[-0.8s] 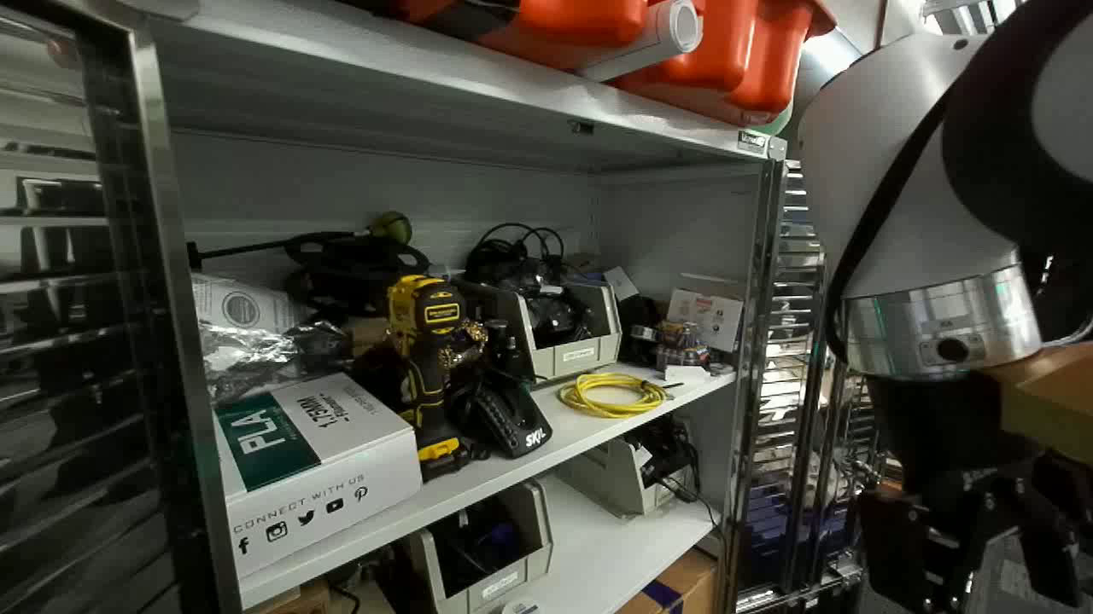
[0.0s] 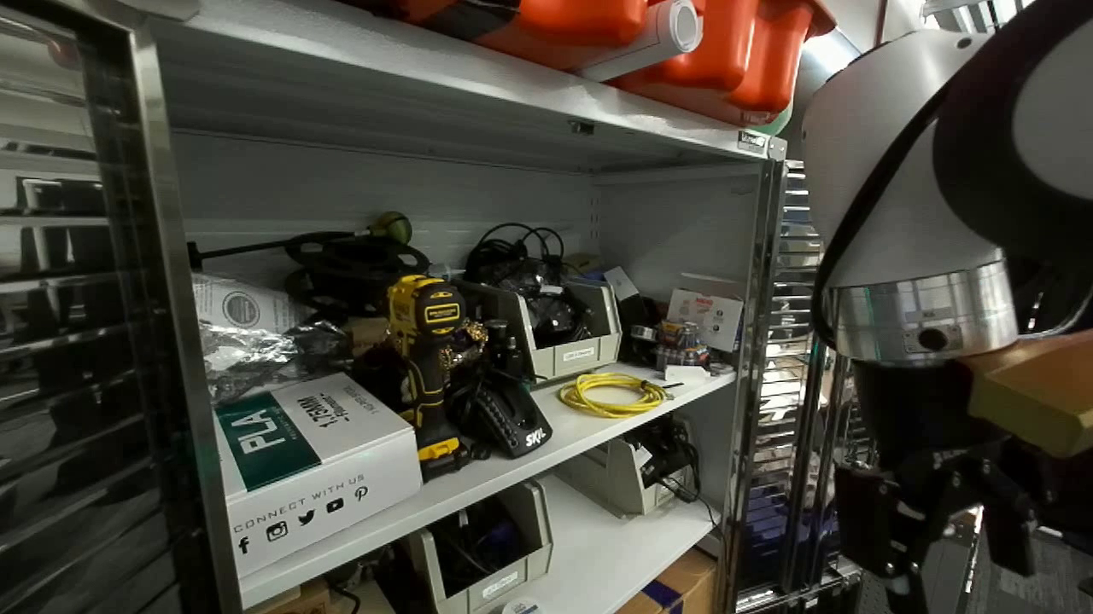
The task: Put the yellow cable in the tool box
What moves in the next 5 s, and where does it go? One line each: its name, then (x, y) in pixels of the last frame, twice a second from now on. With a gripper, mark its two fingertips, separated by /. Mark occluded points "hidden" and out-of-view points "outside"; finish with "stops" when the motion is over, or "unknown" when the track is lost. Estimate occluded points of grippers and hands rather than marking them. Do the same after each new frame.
coiled yellow cable: (613, 396) (613, 396) (613, 396) (613, 396) (613, 396) (618, 399) (624, 403) (631, 405) (641, 360) (642, 322) (608, 314)
gripper: (1005, 564)/(912, 612) (854, 450)/(774, 455) (775, 406)/(711, 400) (722, 388)/(667, 380) (693, 394)/(641, 385) (672, 405)/(633, 397) (669, 406)/(659, 405) (681, 403)/(673, 401) (695, 344)/(686, 342) (689, 319)/(681, 317) (638, 278)/(632, 276)

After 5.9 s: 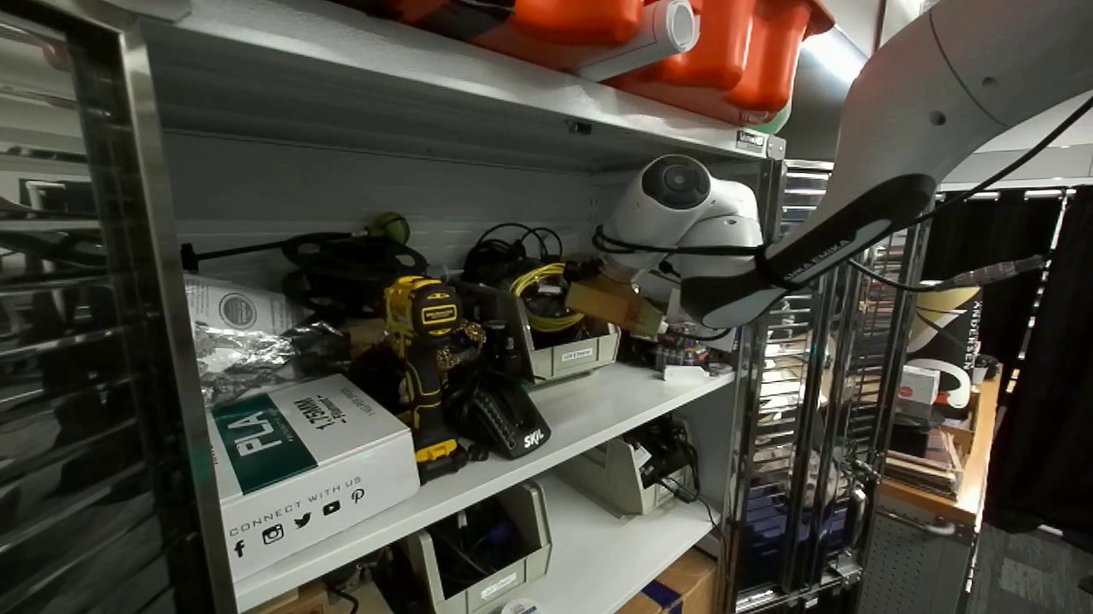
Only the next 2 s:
gripper: (589, 302)/(583, 300) (592, 298)/(569, 291) (628, 308)/(578, 295) (697, 365)/(634, 357) (782, 408)/(704, 401)

